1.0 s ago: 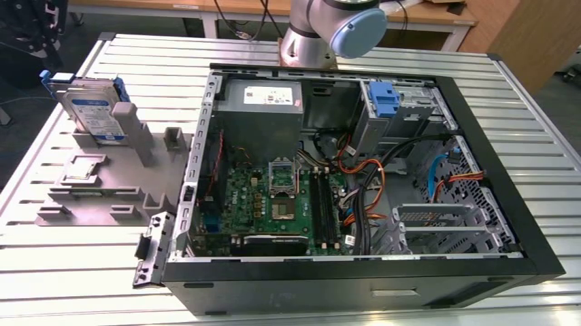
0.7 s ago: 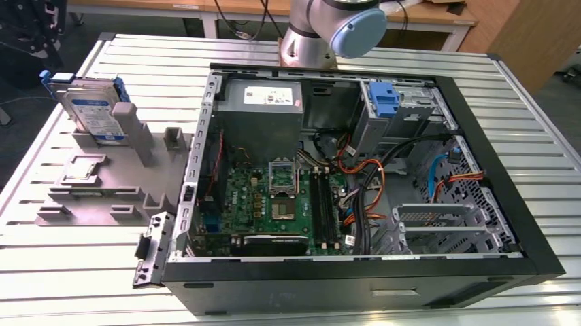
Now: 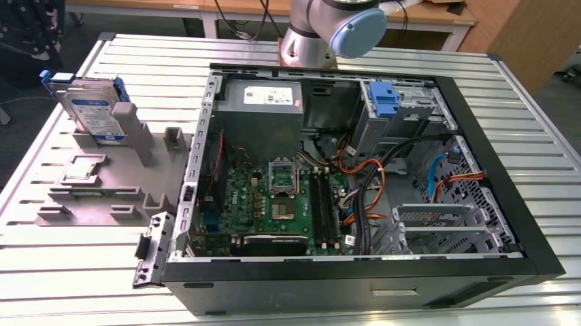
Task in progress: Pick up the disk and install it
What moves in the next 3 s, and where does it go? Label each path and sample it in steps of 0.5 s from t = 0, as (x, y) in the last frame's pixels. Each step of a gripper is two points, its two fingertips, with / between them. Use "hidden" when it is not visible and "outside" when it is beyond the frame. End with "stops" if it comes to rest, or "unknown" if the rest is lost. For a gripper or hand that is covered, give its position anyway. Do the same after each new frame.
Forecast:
gripper: (59, 70)/(59, 70) (60, 71)/(60, 71) (60, 71)/(60, 71) (60, 71)/(60, 71) (63, 69)/(57, 74) (66, 65)/(53, 77) (69, 61)/(49, 79)

